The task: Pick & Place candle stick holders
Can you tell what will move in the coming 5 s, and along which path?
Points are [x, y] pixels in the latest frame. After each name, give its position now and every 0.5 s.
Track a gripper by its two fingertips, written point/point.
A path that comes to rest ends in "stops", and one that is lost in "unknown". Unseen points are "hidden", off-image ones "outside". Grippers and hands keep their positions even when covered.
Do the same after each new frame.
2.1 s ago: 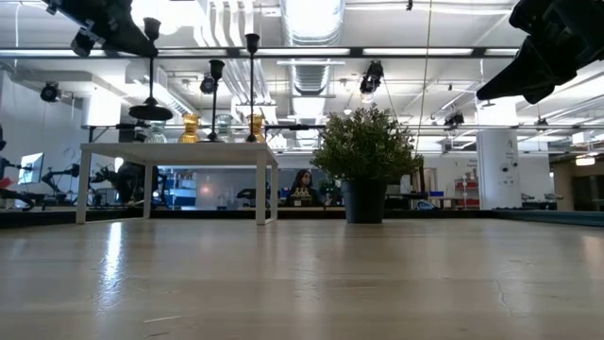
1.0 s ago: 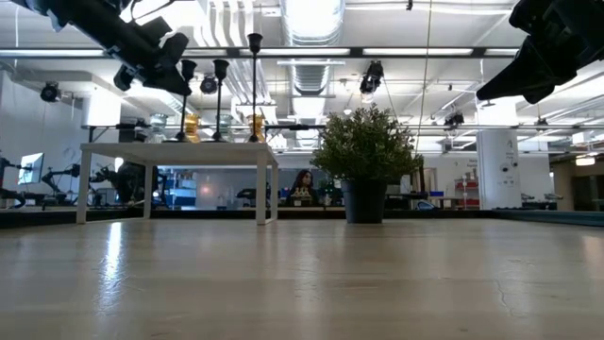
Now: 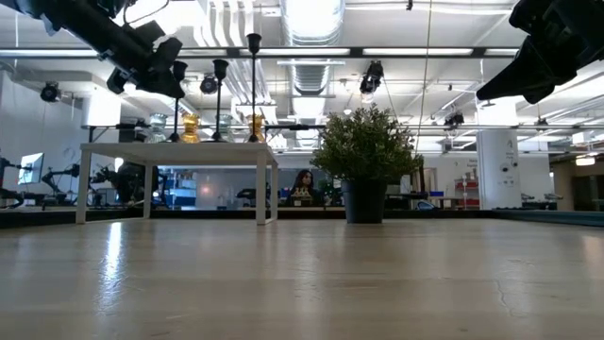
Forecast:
robot's left gripper: [181, 101]/[184, 100] [179, 102]/[186, 100] [161, 97]/[172, 93] [109, 1]/outside outside outside [0, 13]/outside outside outside outside outside

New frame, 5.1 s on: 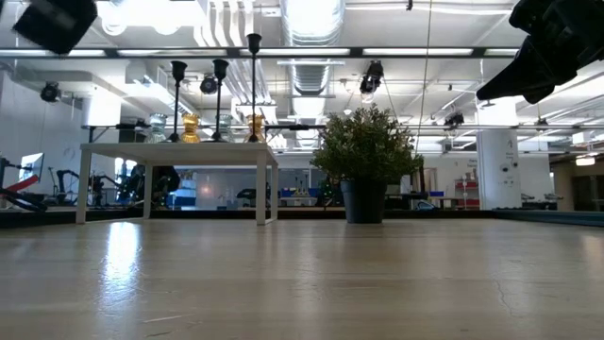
tall black candlestick holder: hidden [121, 17] [114, 30] [108, 43] [103, 56] [115, 58] [136, 73] [132, 81] [123, 85] [125, 85] [135, 85]
robot's left gripper: outside outside [124, 18]/[125, 17] [119, 29]/[120, 28] [123, 47]/[124, 47] [141, 51]/[142, 51] [152, 64]/[153, 64] [135, 74]/[137, 74] [137, 84]/[138, 84] [136, 84]/[139, 84] [144, 81]/[148, 81]

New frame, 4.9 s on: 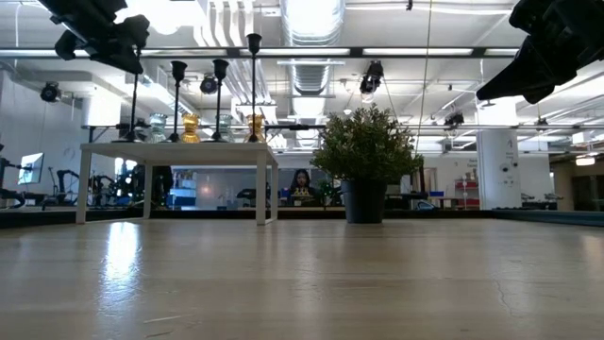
robot's left gripper: [143, 80]/[146, 80] [144, 82]/[148, 81] [139, 78]/[152, 77] [109, 44]/[120, 36] outside outside [260, 4]/[259, 2] outside outside [143, 36]/[139, 33] [128, 69]/[124, 67]

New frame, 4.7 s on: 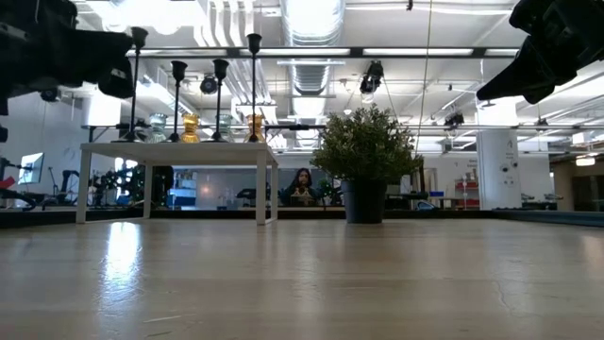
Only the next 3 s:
robot's left gripper: [135, 55]/[131, 52] [129, 73]/[125, 71] stops
robot's right gripper: [478, 96]/[478, 96] [478, 96]/[478, 96] [478, 96]/[478, 96] [484, 112]/[484, 112] [480, 117]/[480, 117] [479, 125]/[479, 125] [479, 126]/[479, 126]

